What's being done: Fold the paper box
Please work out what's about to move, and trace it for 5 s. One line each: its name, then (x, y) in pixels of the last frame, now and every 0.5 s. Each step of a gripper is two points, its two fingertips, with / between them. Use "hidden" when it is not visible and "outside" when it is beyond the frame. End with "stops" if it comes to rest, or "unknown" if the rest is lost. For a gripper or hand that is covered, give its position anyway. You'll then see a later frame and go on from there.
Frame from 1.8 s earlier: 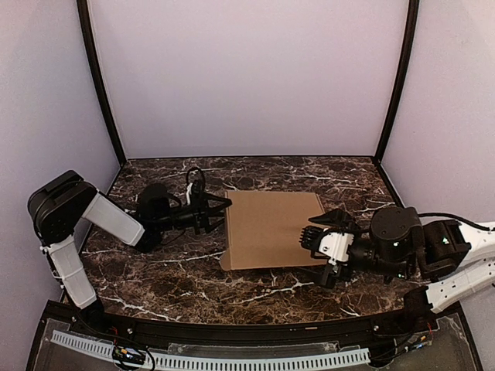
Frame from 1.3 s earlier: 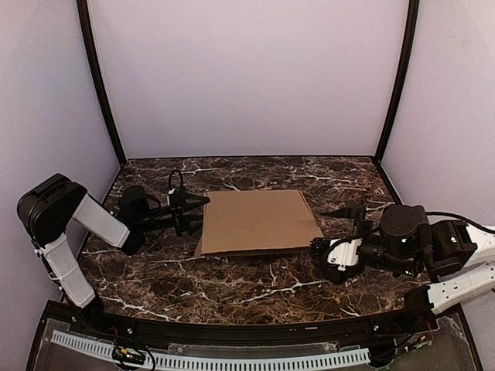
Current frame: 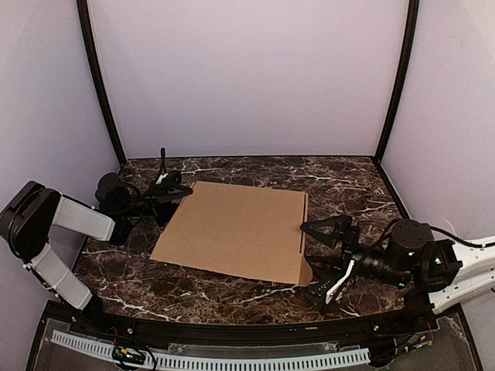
brown cardboard box: (235, 233) (234, 233) (234, 233) (251, 230) (251, 246) (238, 253) (225, 254) (223, 248) (222, 245) stops
robot's left gripper: (197, 210)/(191, 192) (196, 209)/(190, 191) (196, 210)/(190, 192) (187, 198)/(186, 177) (160, 195)/(171, 187) (157, 191)/(167, 188) (162, 199)/(169, 194) (156, 222)/(168, 218) (158, 224)/(167, 221) (153, 228)/(161, 226) (160, 229)/(164, 229)
robot's right gripper: (303, 259)/(302, 227) (292, 261)/(292, 235) (291, 258)/(292, 237) (310, 259)/(315, 231) (304, 276)/(308, 249) (286, 275)/(284, 252) (280, 270)/(277, 247) (276, 263)/(273, 241) stops

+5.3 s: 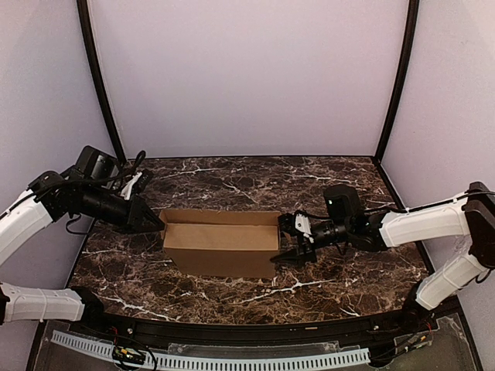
robot's right gripper: (273, 259)/(270, 238) (272, 259)/(270, 238) (272, 259)/(270, 238) (272, 259)/(269, 238) (274, 259)/(271, 238) (274, 259)/(271, 238) (274, 259)/(271, 238) (274, 258)/(271, 237) (274, 255)/(275, 230) (276, 252)/(279, 227) (278, 247)/(282, 221)

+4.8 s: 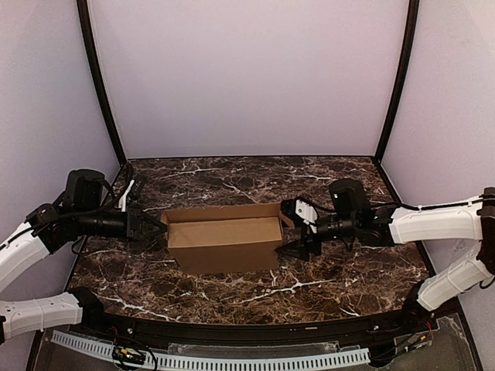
brown cardboard box: (225, 237) (226, 237) (227, 237) (227, 237) (227, 237) (227, 236) (227, 235) (229, 222) (234, 220) (233, 239) (232, 242)
robot's left gripper: (167, 230)/(167, 230) (168, 229)/(168, 229) (168, 228)/(168, 228) (169, 228)/(169, 228) (169, 227)/(169, 227) (171, 223)/(171, 223) (170, 221)/(170, 221) (173, 214)/(173, 214) (174, 212)/(174, 211) (175, 233)/(175, 233) (174, 252)/(174, 252)
robot's right gripper: (277, 251)/(281, 225) (284, 243)/(289, 215) (283, 217)/(288, 188) (247, 238)/(247, 233) (235, 231)/(235, 231) (233, 229)/(233, 229) (234, 229)/(234, 229) (236, 232)/(236, 232) (239, 237)/(239, 237) (243, 244)/(243, 244) (243, 251)/(243, 251)

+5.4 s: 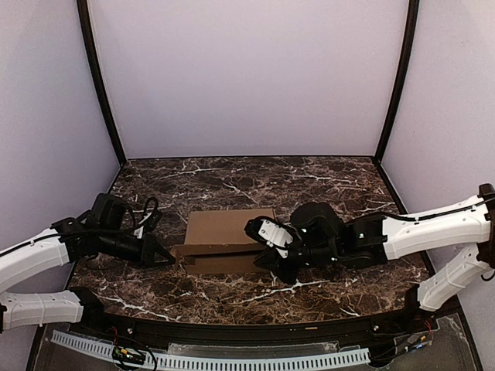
brown cardboard box: (231, 241) (232, 241) (232, 241) (230, 241) (228, 240) (227, 238) (226, 236) (225, 236) (224, 237) (225, 242) (227, 250)
robot's left gripper: (174, 261)/(174, 261) (175, 261)/(176, 261) (175, 261)/(175, 261) (175, 263)/(175, 263) (175, 264)/(175, 264) (176, 267)/(176, 267) (175, 266)/(175, 266) (175, 266)/(175, 266) (178, 269)/(178, 269) (174, 272)/(188, 272) (193, 235)/(209, 240)
robot's right gripper: (255, 263)/(256, 261) (289, 273)/(303, 248) (283, 279)/(302, 254) (271, 266)/(278, 257) (274, 262)/(274, 262) (275, 272)/(282, 266) (278, 265)/(282, 262) (280, 266)/(280, 266) (277, 268)/(277, 267) (284, 265)/(284, 265) (285, 267)/(285, 267)

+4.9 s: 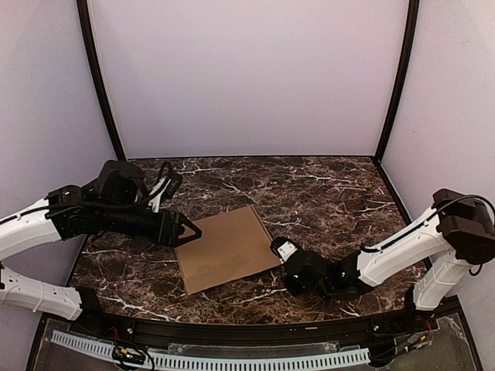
brown cardboard box: (227, 249) (226, 257) (225, 265) (224, 271) (224, 271) (225, 271) (225, 271) (226, 271) (228, 271) (233, 277) (233, 278)
robot's left gripper: (185, 232)/(201, 235) (208, 250)/(216, 253) (207, 261)/(210, 262) (208, 261)/(210, 262) (199, 246)/(213, 251) (161, 233)/(187, 236) (148, 256)/(170, 246) (160, 278)/(180, 265) (173, 274)/(179, 270) (180, 267)/(180, 267) (181, 261)/(181, 261)
robot's right gripper: (285, 267)/(285, 267) (282, 269)/(282, 269) (281, 275)/(284, 270) (287, 276)/(293, 268) (299, 266)/(318, 241) (288, 262)/(307, 231) (283, 264)/(297, 230) (285, 269)/(299, 237) (288, 267)/(303, 234) stops

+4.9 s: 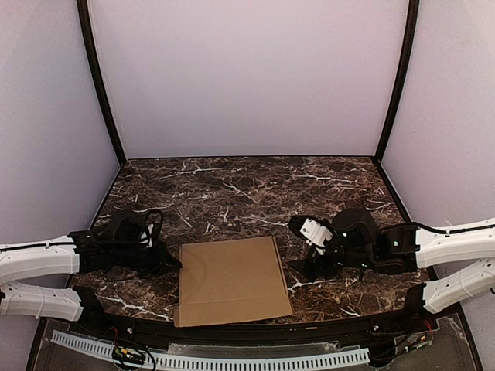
robot's left gripper: (180, 265)/(180, 265) (181, 246)/(181, 246) (179, 248)/(180, 248) (180, 252)/(181, 252) (177, 258)/(188, 255) (181, 269)/(189, 267) (186, 266)/(186, 266) (186, 267)/(186, 267) (184, 267)/(184, 267) (184, 267)/(184, 267) (179, 271)/(185, 267)
robot's right gripper: (289, 263)/(306, 233) (288, 263)/(305, 236) (279, 257)/(300, 238) (272, 251)/(288, 238) (273, 254)/(287, 243) (276, 255)/(291, 244) (277, 261)/(291, 255) (275, 264)/(289, 264) (273, 266)/(287, 270) (269, 265)/(279, 270) (272, 264)/(280, 270)

